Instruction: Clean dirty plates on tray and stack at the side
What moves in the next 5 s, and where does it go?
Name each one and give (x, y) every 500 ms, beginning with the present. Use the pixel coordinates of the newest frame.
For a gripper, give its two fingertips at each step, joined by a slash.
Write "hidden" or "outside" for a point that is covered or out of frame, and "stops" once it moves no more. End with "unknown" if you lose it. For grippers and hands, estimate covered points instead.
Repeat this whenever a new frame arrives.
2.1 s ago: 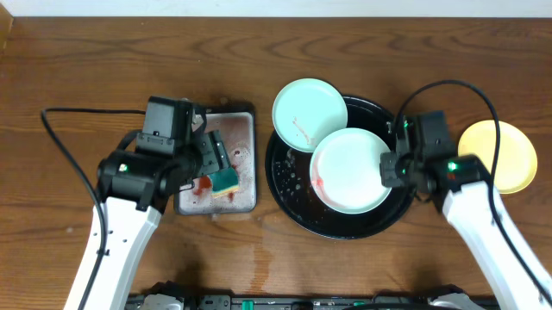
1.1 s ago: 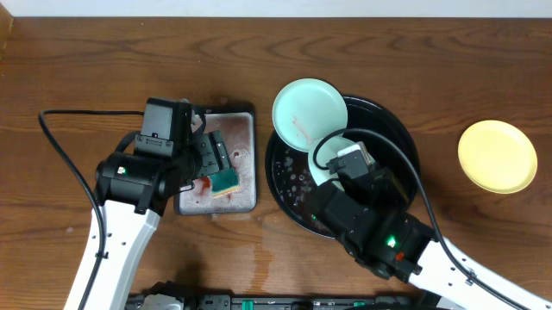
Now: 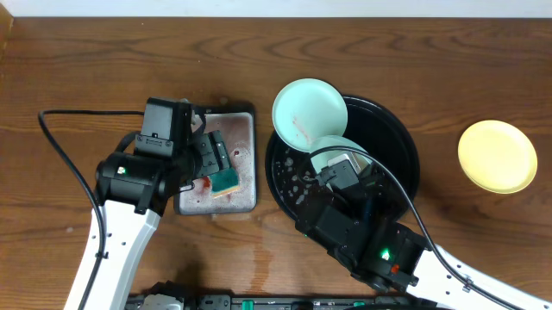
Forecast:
mint green plate: (346, 170) (346, 170) (346, 170) (346, 170) (370, 154) (399, 134) (468, 148) (499, 155) stops
mint green plate: (310, 115) (310, 115) (310, 115) (310, 115) (310, 115) (310, 115) (310, 115) (310, 115) (310, 115) (323, 125) (374, 169)
robot's right gripper: (376, 163)/(376, 163) (376, 163)/(376, 163) (376, 163)/(376, 163) (376, 163)/(376, 163) (390, 158)/(390, 158) (440, 145)/(440, 145) (529, 175)/(529, 175) (491, 121)/(499, 131) (348, 119)/(366, 116) (342, 121)/(342, 121) (366, 115)/(366, 115)

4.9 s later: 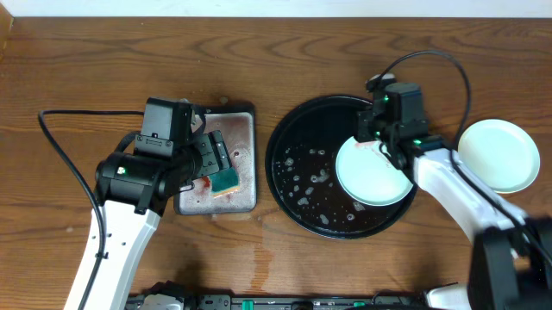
mint green plate: (374, 169) (373, 168) (373, 168) (351, 179) (337, 185) stops
robot's left gripper: (188, 159)/(225, 148) (188, 159)/(225, 148) (188, 159)/(225, 148) (188, 159)/(225, 148) (188, 159)/(225, 148) (192, 158)/(225, 148) (216, 182)/(231, 175) (224, 182)/(229, 180) (201, 162)/(222, 155) (213, 169)/(220, 167) (211, 178)/(230, 172)
robot's right gripper: (360, 112)/(360, 112) (373, 187)/(387, 190) (367, 196)/(379, 209) (374, 206)/(374, 206) (372, 183)/(380, 182) (363, 185)/(379, 182) (365, 189)/(383, 185) stops

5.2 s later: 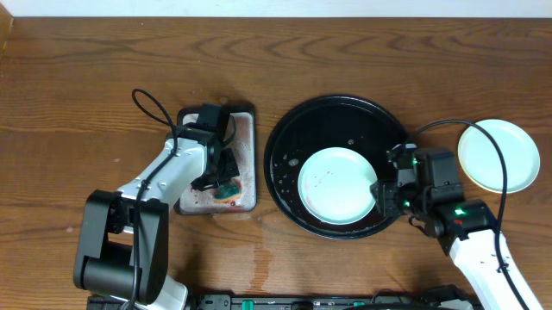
green and yellow sponge: (223, 180) (229, 158) (304, 160) (332, 176) (327, 184) (315, 187) (328, 195) (330, 198) (306, 183) (263, 174) (221, 169)
robot's left gripper: (220, 180)/(222, 179) (229, 156)/(231, 155) (305, 158)/(307, 158) (338, 177)/(339, 177) (315, 185)/(317, 185) (309, 180)/(311, 180) (350, 189)/(353, 189) (326, 202)/(328, 202) (294, 182)/(295, 182) (261, 148)/(264, 148) (212, 161)/(226, 157)
robot's right gripper: (373, 188)/(390, 186) (384, 187)/(394, 189) (370, 187)/(376, 187) (372, 189)/(372, 189) stops

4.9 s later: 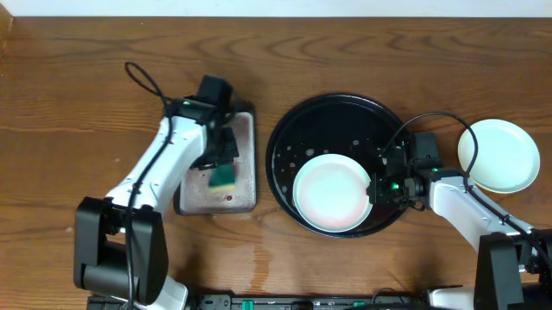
mint green plate: (332, 193) (334, 195) (351, 173) (347, 169) (343, 167) (340, 169) (344, 163) stops
robot's left gripper: (214, 160)/(224, 158) (208, 154)/(229, 148) (197, 155)/(232, 146) stops
robot's right gripper: (369, 192)/(369, 192) (370, 191)/(370, 191) (393, 166)/(393, 166) (398, 154)/(398, 154) (379, 157)/(379, 157) (371, 161)/(371, 161) (373, 156)/(373, 156) stops

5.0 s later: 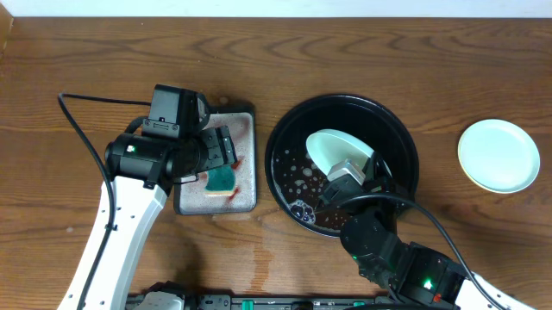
mint green plate: (348, 162) (347, 164) (425, 149) (489, 139) (498, 149) (499, 154) stops
robot's right gripper: (376, 156)/(376, 156) (384, 154)/(384, 154) (496, 151)/(496, 151) (521, 166)/(521, 166) (512, 154)/(521, 166) (407, 146)/(424, 149) (354, 183)/(383, 168) (353, 186)/(382, 172) (355, 189)/(389, 163) (373, 204)/(416, 178) (367, 201)/(409, 177)

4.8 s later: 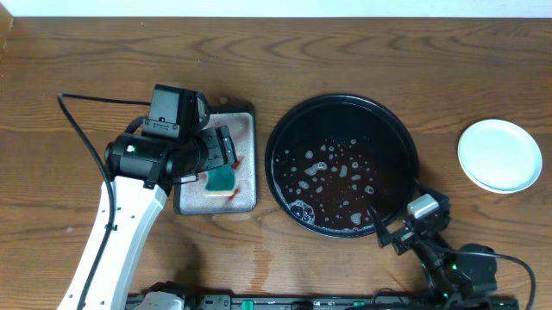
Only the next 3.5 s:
robot's left gripper: (197, 155)/(233, 146) (197, 155)/(233, 146) (197, 155)/(233, 146) (194, 154)/(231, 145) (137, 157)/(178, 151) (144, 173)/(182, 170) (161, 174)/(197, 174) (161, 176)/(196, 175)

